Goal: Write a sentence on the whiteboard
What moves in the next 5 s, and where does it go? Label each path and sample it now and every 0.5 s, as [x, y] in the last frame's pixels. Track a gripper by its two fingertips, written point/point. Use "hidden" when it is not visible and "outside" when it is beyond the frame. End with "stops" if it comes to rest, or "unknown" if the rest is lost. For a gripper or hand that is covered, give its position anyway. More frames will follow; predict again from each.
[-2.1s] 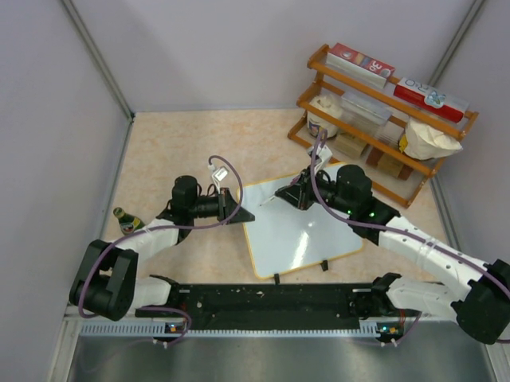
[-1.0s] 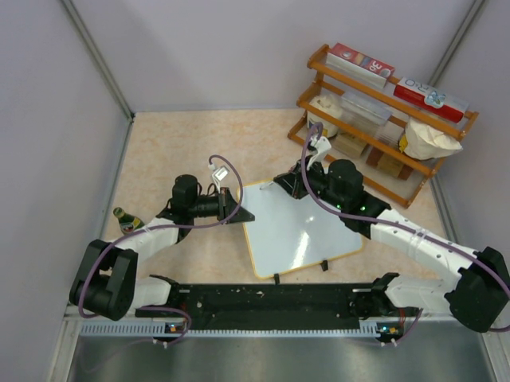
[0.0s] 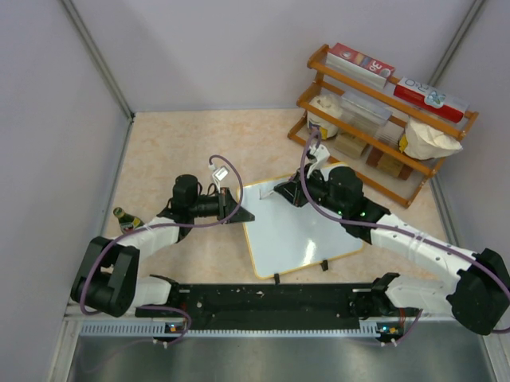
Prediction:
white marker pen: [277, 189] [277, 189] [278, 189] [278, 188] [277, 185] [277, 185] [280, 184] [283, 183] [282, 181] [281, 180] [281, 185]
robot's right gripper: [275, 187]/[277, 186] [277, 190]/[278, 189] [277, 188]/[278, 187] [276, 187]/[278, 186] [276, 183]/[277, 182] [276, 184]/[278, 183] [279, 183]/[281, 183] [282, 181]/[283, 181] [280, 176]/[282, 175] [280, 178]/[282, 177] [280, 183]/[282, 182]

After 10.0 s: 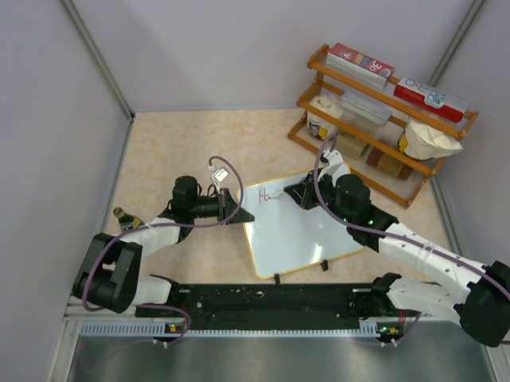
white marker pen: [287, 189] [288, 188] [289, 186] [290, 186] [290, 189] [293, 198] [293, 198] [291, 183] stops
robot's right gripper: [286, 187]/[288, 187] [288, 189]/[289, 188] [289, 186]/[290, 186] [290, 183]/[291, 183] [290, 186]/[292, 186] [292, 197]/[294, 196] [291, 196]/[293, 195] [290, 181]/[291, 180] stops

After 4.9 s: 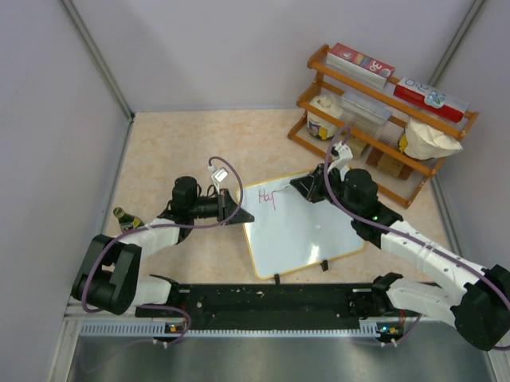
robot's right gripper: [293, 180]/[294, 180] [295, 183]/[296, 183] [293, 187]/[295, 186] [293, 186]/[294, 186] [297, 183]/[299, 183] [297, 183]/[299, 182] [298, 185]/[300, 185] [299, 194]/[300, 194] [299, 193]/[300, 192] [295, 179]/[296, 179] [296, 179]/[298, 179]

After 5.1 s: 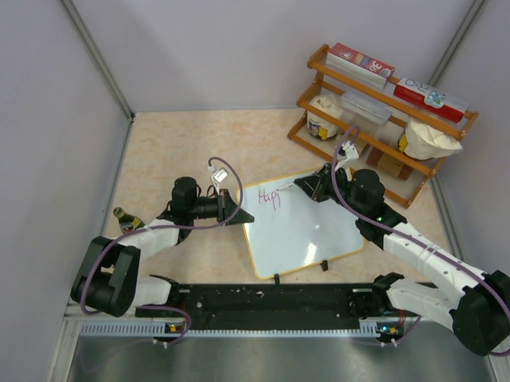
robot's right gripper: [297, 179]/[298, 179] [298, 180]/[300, 180] [301, 182]/[302, 181] [300, 185]/[301, 184] [304, 184]/[305, 184] [305, 184]/[306, 184] [304, 180]/[305, 180] [304, 181]/[305, 181] [304, 187]/[306, 187] [303, 178]/[304, 177] [303, 175]/[304, 175]

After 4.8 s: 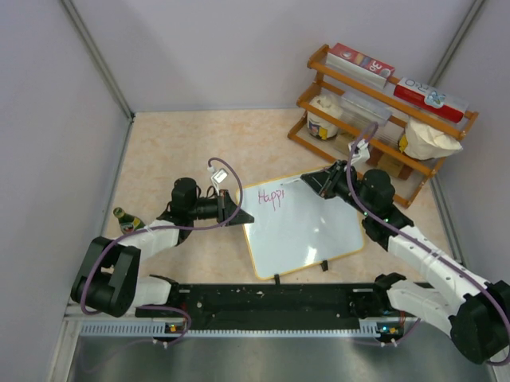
white marker pen: [304, 177] [303, 178] [306, 177] [306, 182] [307, 185] [307, 188] [306, 186] [308, 182] [309, 180] [309, 182] [312, 185]
robot's right gripper: [303, 175]/[304, 175] [302, 175]/[304, 175] [305, 174]/[307, 174] [305, 178]/[307, 178] [307, 183]/[308, 183] [307, 185]/[308, 185] [306, 182]/[307, 182] [307, 179]/[308, 179] [308, 177]/[310, 177] [309, 180]/[311, 180] [310, 186]/[312, 186]

